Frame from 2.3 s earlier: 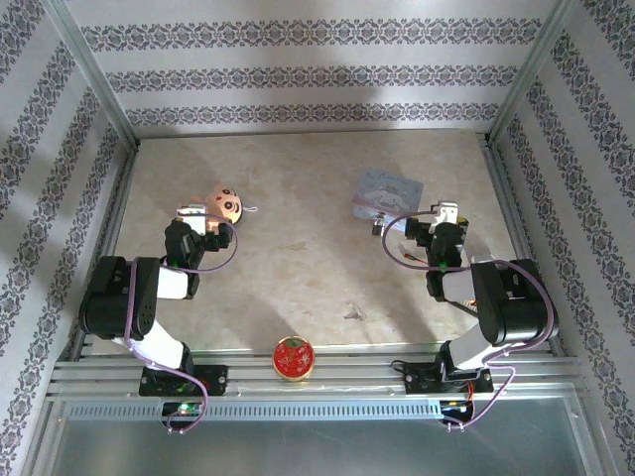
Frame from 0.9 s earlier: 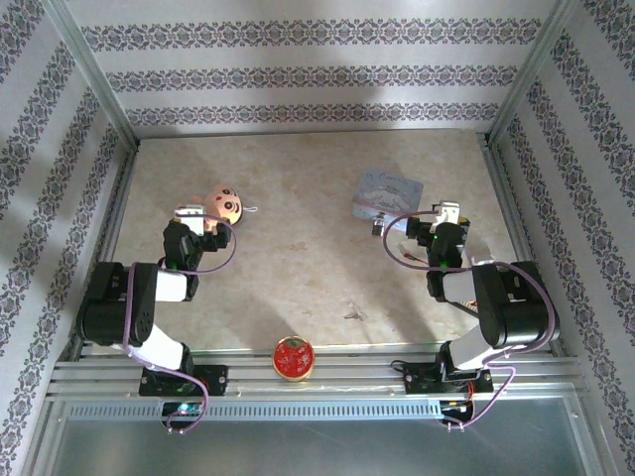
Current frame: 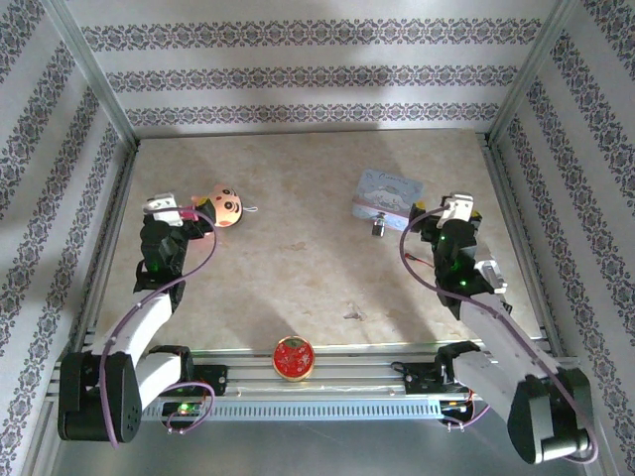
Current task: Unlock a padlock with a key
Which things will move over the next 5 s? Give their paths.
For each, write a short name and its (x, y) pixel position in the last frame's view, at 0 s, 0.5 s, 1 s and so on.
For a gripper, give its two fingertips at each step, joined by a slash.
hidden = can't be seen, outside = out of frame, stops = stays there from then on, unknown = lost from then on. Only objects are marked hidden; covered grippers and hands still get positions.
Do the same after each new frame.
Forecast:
robot's left gripper: (168, 202)/(204, 197) (191, 194)/(224, 190) (209, 202)/(240, 197) (220, 208)/(248, 202) (220, 208)/(248, 201) (219, 208)/(247, 200) (219, 207)/(247, 200) (219, 199)/(248, 192) (232, 202)/(259, 196) stops
robot's right gripper: (421, 202)/(459, 208) (384, 249)/(412, 251) (365, 278)/(383, 280) (358, 313)/(373, 313) (360, 319)/(371, 318) (349, 315)/(358, 313) (349, 314)/(350, 314) (350, 295)/(350, 295) (348, 266)/(349, 266) (341, 312)/(361, 310) (335, 307)/(354, 308)

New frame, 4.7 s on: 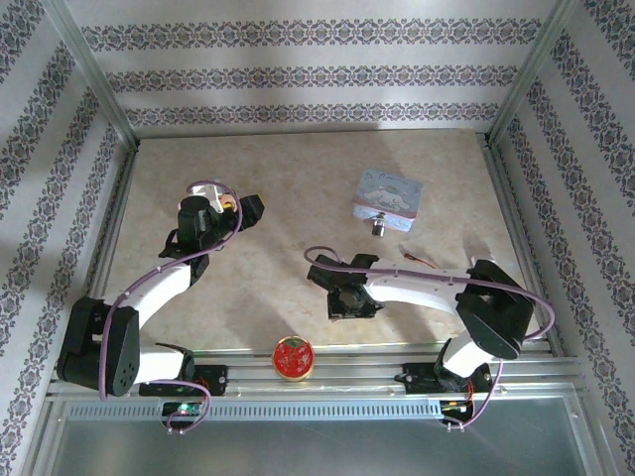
small silver key: (342, 315) (340, 317) (343, 319) (343, 319) (343, 319) (343, 319) hidden hidden (345, 245) (346, 243) (346, 239)
robot's left gripper: (233, 205)/(260, 198) (233, 207)/(259, 201) (234, 210)/(260, 203) (234, 210)/(260, 203) (233, 209)/(260, 202) (231, 207)/(258, 200) (230, 209)/(257, 201) (266, 221)/(286, 222) (306, 224)/(316, 236) (335, 233)/(341, 240) (340, 236)/(342, 237)
robot's right gripper: (337, 312)/(358, 312) (339, 309)/(353, 310) (347, 313)/(356, 314) (336, 304)/(355, 303) (347, 318)/(359, 313) (341, 322)/(348, 319) (342, 309)/(343, 309) (344, 262)/(344, 262) (347, 245)/(348, 245) (349, 243)/(349, 243) (347, 239)/(347, 239)

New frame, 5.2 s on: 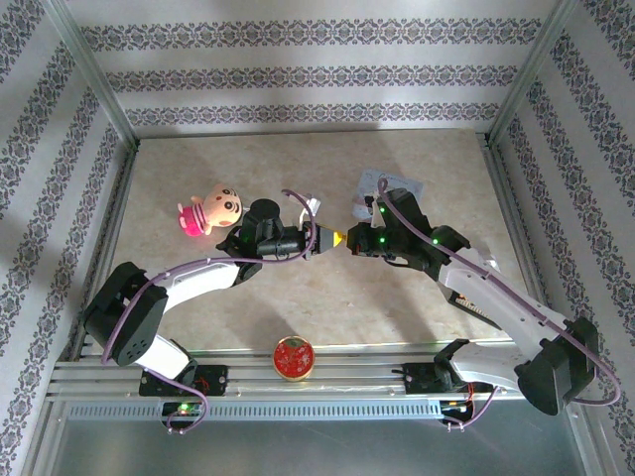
small silver key: (346, 238) (337, 233) (336, 253) (336, 251) (337, 249) (338, 247) hidden hidden (343, 212) stops
robot's left gripper: (342, 236)/(342, 236) (335, 231)/(336, 231) (333, 250)/(333, 250) (335, 249)/(335, 250) (335, 247)/(335, 247) (321, 203)/(332, 216) (311, 195)/(325, 187) (324, 202)/(333, 193) (334, 209)/(339, 204) (340, 208)/(342, 206) (340, 204)/(340, 204)
robot's right gripper: (347, 239)/(347, 239) (365, 243)/(378, 246) (358, 249)/(365, 244) (337, 260)/(342, 254) (338, 256)/(338, 256) (340, 243)/(340, 243) (341, 220)/(341, 220) (344, 216)/(344, 215) (345, 215)/(345, 214) (344, 215)/(345, 215) (338, 221)/(351, 213)

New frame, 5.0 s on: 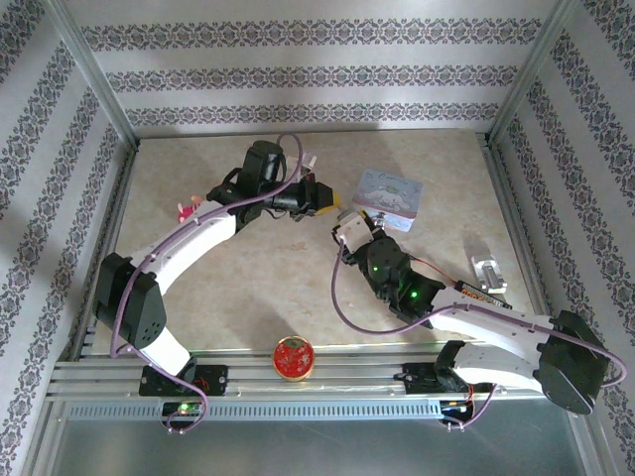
small silver key: (342, 210) (322, 218) (332, 226) (332, 225) (332, 224) (333, 222) (344, 215) (357, 205) hidden hidden hidden
robot's left gripper: (340, 203)/(340, 203) (323, 212)/(323, 212) (333, 219)/(333, 219) (333, 219)/(333, 220) (333, 220)/(333, 220) (334, 216)/(334, 216) (334, 197)/(334, 217) (294, 166)/(320, 175) (320, 185)/(347, 185) (348, 191)/(371, 187) (359, 185)/(380, 183)
robot's right gripper: (338, 221)/(351, 213) (339, 235)/(355, 223) (336, 237)/(344, 227) (330, 234)/(334, 228) (331, 231)/(333, 227) (332, 227)/(332, 227) (336, 225)/(336, 225) (392, 213)/(392, 213) (444, 222)/(444, 222) (446, 226)/(446, 226) (434, 196)/(434, 196)

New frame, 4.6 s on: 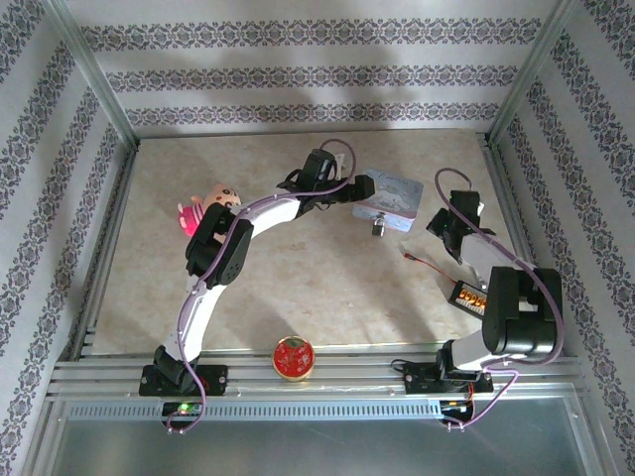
light blue tin box: (388, 199) (389, 199) (369, 199) (347, 205) (324, 214) (315, 217) (315, 217) (312, 216) (311, 213) stops
small metal padlock: (378, 227) (378, 227) (370, 225) (352, 232) (332, 240) (324, 243) hidden hidden hidden hidden hidden
robot's left gripper: (352, 192)/(375, 188) (359, 186)/(379, 185) (345, 193)/(361, 192) (300, 215)/(318, 211) (277, 225)/(300, 217) (284, 241)/(305, 233) (312, 254)/(329, 250) (304, 245)/(324, 240) (302, 240)/(330, 236) (304, 240)/(323, 239) (312, 238)/(327, 237)
robot's right gripper: (443, 222)/(443, 222) (430, 194)/(430, 194) (410, 191)/(410, 191) (361, 192)/(361, 192) (352, 200)/(353, 200) (383, 219)/(383, 220) (391, 235)/(391, 235) (390, 237)/(390, 237) stops

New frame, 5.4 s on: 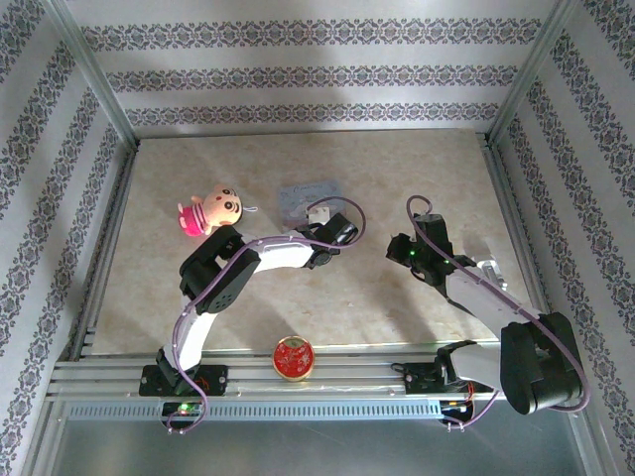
small silver key: (393, 237) (393, 237) (388, 241) (369, 262) (357, 272) (341, 268) (334, 264) (336, 263) stops
robot's left gripper: (311, 237)/(329, 236) (312, 234)/(327, 234) (316, 231)/(324, 231) (323, 241)/(332, 238) (327, 248)/(335, 245) stops
robot's right gripper: (391, 244)/(391, 244) (391, 244)/(391, 244) (387, 247)/(388, 247) (366, 267)/(366, 267) (356, 273)/(356, 273) (337, 273)/(337, 273) (336, 264)/(337, 265) stops

